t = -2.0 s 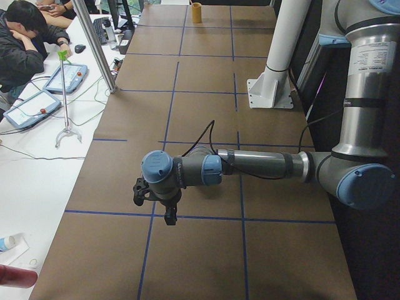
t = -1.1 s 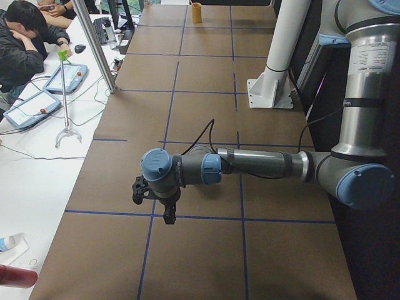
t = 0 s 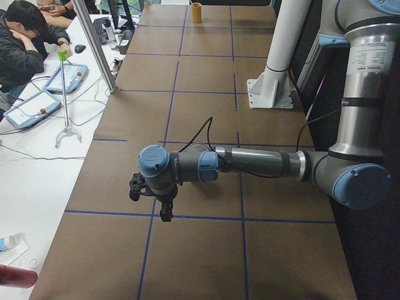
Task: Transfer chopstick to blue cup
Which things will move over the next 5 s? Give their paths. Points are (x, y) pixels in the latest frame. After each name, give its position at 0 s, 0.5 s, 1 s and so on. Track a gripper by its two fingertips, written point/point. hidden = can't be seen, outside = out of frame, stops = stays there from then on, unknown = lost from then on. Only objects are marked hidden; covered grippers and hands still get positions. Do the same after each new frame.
blue cup: hidden hidden hidden (193, 169) (193, 169) (193, 169) (193, 169) (193, 169) (192, 165) (189, 144) (187, 123)
robot's left gripper: (170, 217)/(173, 194) (168, 215)/(171, 192) (165, 208)/(167, 185) (171, 184)/(171, 162) (176, 168)/(174, 148) (185, 176)/(186, 158) (192, 177)/(193, 159) (193, 182)/(193, 165) (193, 178)/(193, 169) (193, 166)/(193, 165) (189, 133)/(189, 132)

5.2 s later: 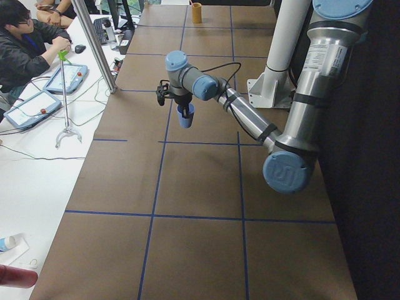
blue cup: (186, 116) (191, 85) (193, 82) (194, 81) (196, 83) stops
robot's left gripper: (187, 117)/(187, 117) (193, 85)/(193, 85) (193, 79)/(192, 79) (196, 82)/(196, 81) (199, 84)/(199, 83) (199, 88)/(197, 78) (189, 89)/(187, 77) (183, 93)/(182, 80) stops
robot's right gripper: outside outside outside outside outside outside outside (200, 2)/outside (196, 1)/outside (193, 1)/outside (192, 3)/outside

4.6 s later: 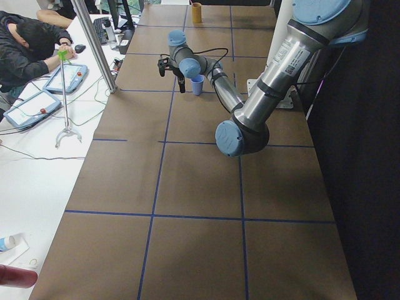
robot's left gripper: (183, 93)/(181, 80) (183, 93)/(181, 80) (183, 93)/(181, 80) (183, 93)/(182, 80) (183, 93)/(182, 80) (183, 93)/(182, 80) (183, 93)/(182, 80) (184, 91)/(182, 78) (172, 98)/(173, 85) (150, 116)/(156, 102) (138, 138)/(148, 124)
robot's right gripper: (192, 2)/outside (192, 4)/outside (192, 4)/(194, 0) (191, 4)/(192, 1) (190, 2)/(191, 1) outside outside outside outside outside (180, 5)/(180, 4)

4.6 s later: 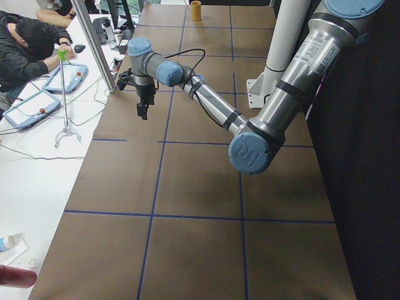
pink chopstick: hidden hidden hidden (197, 47) (194, 55) (193, 62) (192, 68) (191, 74) stops
robot's left gripper: (146, 120)/(153, 106) (137, 145)/(147, 130) (139, 174)/(151, 158) (140, 179)/(152, 162) (140, 181)/(153, 163) (140, 181)/(153, 164) (141, 181)/(153, 164) (141, 181)/(153, 164) (139, 184)/(151, 166) (137, 205)/(147, 184) (143, 219)/(151, 196)
robot's right gripper: outside (181, 8)/(182, 7) (186, 21)/(187, 21) (190, 36)/(191, 35) (188, 43)/(189, 42) (186, 54)/(186, 53) (189, 59)/(190, 58) (190, 62)/(192, 57) (189, 53)/(193, 46) (186, 18)/(188, 11) outside

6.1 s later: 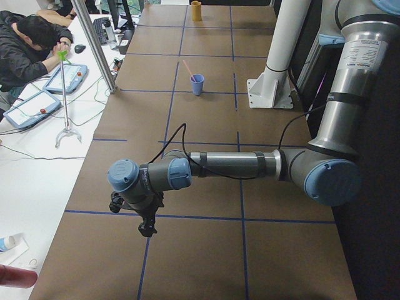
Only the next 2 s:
robot's left gripper: (155, 232)/(162, 208) (156, 233)/(163, 209) (164, 229)/(169, 206) (171, 228)/(175, 205) (171, 229)/(175, 205)

